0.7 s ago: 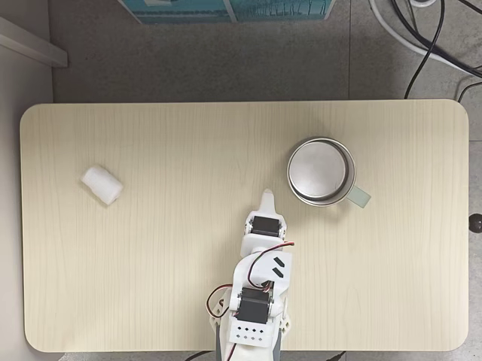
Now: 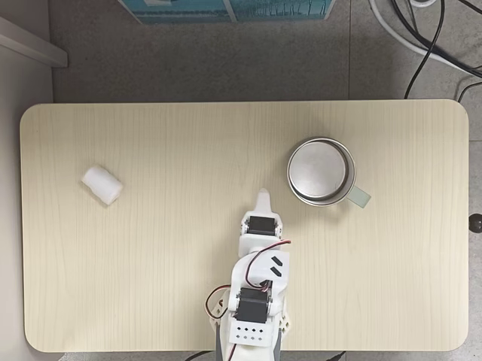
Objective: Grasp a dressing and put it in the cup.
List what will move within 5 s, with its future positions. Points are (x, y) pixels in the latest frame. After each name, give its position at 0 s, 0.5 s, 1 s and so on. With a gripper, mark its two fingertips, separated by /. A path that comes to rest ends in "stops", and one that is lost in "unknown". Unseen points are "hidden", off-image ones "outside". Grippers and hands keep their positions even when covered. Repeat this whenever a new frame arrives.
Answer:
white gauze dressing roll: (102, 185) (102, 185) (102, 185) (102, 185) (102, 185) (102, 185) hidden hidden (97, 180) (110, 163) (221, 151)
white robot gripper: (263, 190)/(264, 189) (253, 193)/(256, 190) (235, 188)/(238, 185) (181, 170)/(185, 172) (137, 169)/(134, 177) (119, 170)/(101, 187) (123, 163)/(94, 193) (116, 169)/(93, 194) (103, 173)/(88, 188) (112, 155)/(103, 166) (224, 138)/(220, 148)

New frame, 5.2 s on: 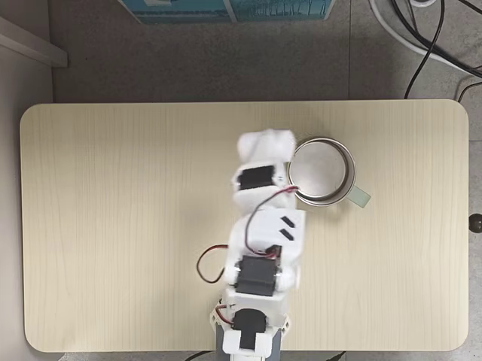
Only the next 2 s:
white gauze dressing roll: (266, 146) (305, 164) (329, 174) (324, 169) (323, 165)
white robot gripper: (269, 132)/(267, 141) (308, 154)/(305, 166) (332, 163)/(327, 181) (330, 153)/(322, 180) (325, 147)/(316, 183)

